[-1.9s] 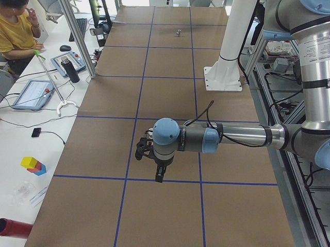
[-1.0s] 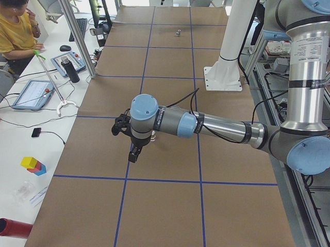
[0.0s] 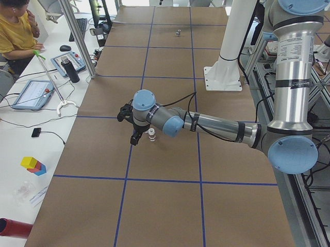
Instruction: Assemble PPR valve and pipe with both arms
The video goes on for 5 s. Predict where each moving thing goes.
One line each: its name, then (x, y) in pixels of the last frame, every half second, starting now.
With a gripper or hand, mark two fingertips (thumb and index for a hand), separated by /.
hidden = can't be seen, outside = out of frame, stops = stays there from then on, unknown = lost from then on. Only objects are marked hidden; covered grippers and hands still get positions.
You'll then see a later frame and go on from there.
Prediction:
white PPR valve: (152, 134) (152, 134) (152, 134) (152, 134) (152, 134) (152, 134) (152, 133) (149, 117) (147, 101) (152, 89) (157, 77)
hand on the right: (28, 14)/(27, 10) (28, 15)/(27, 10) (28, 15)/(26, 11) (28, 15)/(26, 11) (28, 15)/(26, 11) (29, 16)/(27, 12) (37, 21)/(40, 21) (37, 21)/(40, 21) (37, 21)/(40, 21) (34, 20)/(35, 20) (32, 20)/(30, 19)
robot's left gripper: (136, 142)/(145, 129) (147, 136)/(153, 124) (150, 134)/(156, 123) (150, 136)/(156, 126) (152, 135)/(155, 129) (152, 136)/(155, 130) (152, 135)/(155, 129) (147, 124)/(150, 119) (147, 102)/(149, 97) (157, 82)/(158, 78) (159, 73)/(160, 69)

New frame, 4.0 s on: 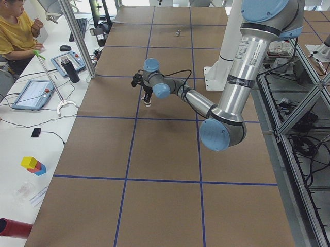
white PPR valve: (147, 101) (152, 89) (157, 77) (161, 72) stops
hand on the left: (40, 44)/(44, 46) (40, 43)/(44, 46) (39, 43)/(44, 46) (30, 29)/(33, 30) (20, 15)/(22, 12) (19, 15)/(21, 11) (18, 15)/(22, 11) (19, 15)/(22, 11) (20, 14)/(23, 11) (21, 14)/(24, 11) (23, 13)/(26, 10)
hand on the right: (37, 21)/(40, 21) (34, 20)/(35, 20) (32, 20)/(31, 19) (33, 27)/(33, 28) (35, 35)/(39, 39) stops
robot's left gripper: (147, 102)/(149, 97) (157, 82)/(158, 78) (159, 73)/(160, 69) (162, 72)/(162, 68) (162, 73)/(162, 69) (162, 73)/(163, 67) (159, 72)/(161, 63) (157, 78)/(161, 69) (147, 95)/(155, 86) (126, 135)/(139, 124) (127, 176)/(141, 161)
robot's right gripper: (159, 7)/(158, 2) (160, 7)/(158, 3) (160, 7)/(159, 3) (160, 7)/(159, 3) (160, 7)/(159, 3) (160, 7)/(159, 3) (160, 7)/(159, 3) (161, 9)/(159, 5) (160, 11)/(160, 7) (160, 18)/(161, 15) (165, 27)/(166, 23)

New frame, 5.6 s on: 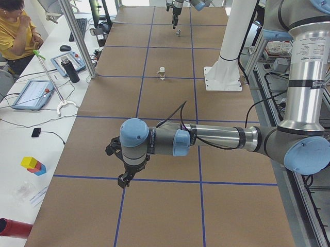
small metal pipe fitting: (178, 33) (178, 33) (178, 33) (178, 33) (178, 33) (178, 33) (173, 35) (165, 39) (158, 42) (158, 49) (158, 56)
hand on the left: (21, 17)/(24, 15) (20, 16)/(23, 14) (20, 16)/(23, 13) (21, 16)/(23, 13) (21, 17)/(24, 14) (22, 17)/(26, 15) (23, 17)/(27, 15) (23, 17)/(27, 15) (24, 18)/(28, 15) (30, 22)/(34, 21) (35, 27)/(41, 27)
robot's right gripper: (173, 31)/(172, 26) (176, 32)/(174, 27) (177, 34)/(175, 29) (179, 35)/(177, 31) (180, 36)/(178, 32) (180, 35)/(179, 33) (179, 35)/(178, 33) (173, 37)/(172, 35) (159, 43)/(159, 41) (148, 55)/(149, 53) (152, 57)/(154, 55)

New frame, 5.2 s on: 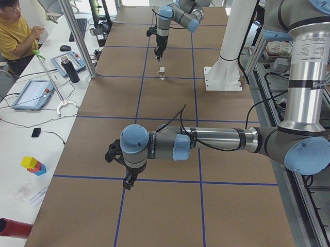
small metal pipe fitting: (158, 59) (161, 63) (162, 65) stops
hand on the left: (38, 29)/(44, 29) (42, 38)/(48, 39) (44, 41)/(49, 43) stops
hand on the right: (37, 35)/(40, 39) (40, 39)/(43, 42) (41, 41)/(45, 43) (41, 41)/(45, 43) (41, 41)/(45, 43) (41, 41)/(45, 43) (41, 41)/(45, 43) (41, 41)/(45, 43) (41, 41)/(45, 43) outside outside
robot's left gripper: (131, 184)/(141, 166) (134, 183)/(143, 165) (134, 184)/(143, 165) (134, 184)/(143, 165) (134, 184)/(143, 165) (134, 184)/(143, 165) (134, 184)/(143, 165) (134, 184)/(143, 165) (135, 184)/(144, 165) (139, 189)/(147, 170) (139, 189)/(147, 170)
robot's right gripper: (157, 60)/(159, 58) (162, 65)/(164, 63) (161, 65)/(163, 63) (161, 65)/(163, 63) (160, 66)/(162, 64) (161, 67)/(163, 65) (162, 67)/(164, 65) (160, 68)/(165, 62) (156, 62)/(161, 57) (144, 46)/(149, 41) (136, 25)/(139, 20)

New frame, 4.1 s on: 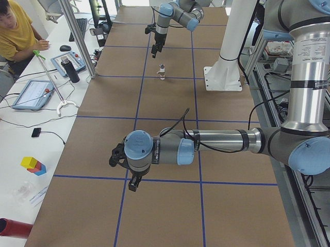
robot's left gripper: (136, 185)/(144, 166) (140, 190)/(147, 170) (139, 189)/(146, 169) (141, 190)/(148, 170) (140, 194)/(148, 175) (138, 190)/(145, 172) (140, 189)/(147, 171) (141, 190)/(148, 171) (144, 192)/(151, 173) stops
robot's right gripper: (153, 59)/(158, 53) (140, 41)/(146, 36) (136, 20)/(138, 15) (146, 9)/(145, 5) (158, 6)/(157, 2) (168, 6)/(167, 2) (172, 6)/(171, 1) stops

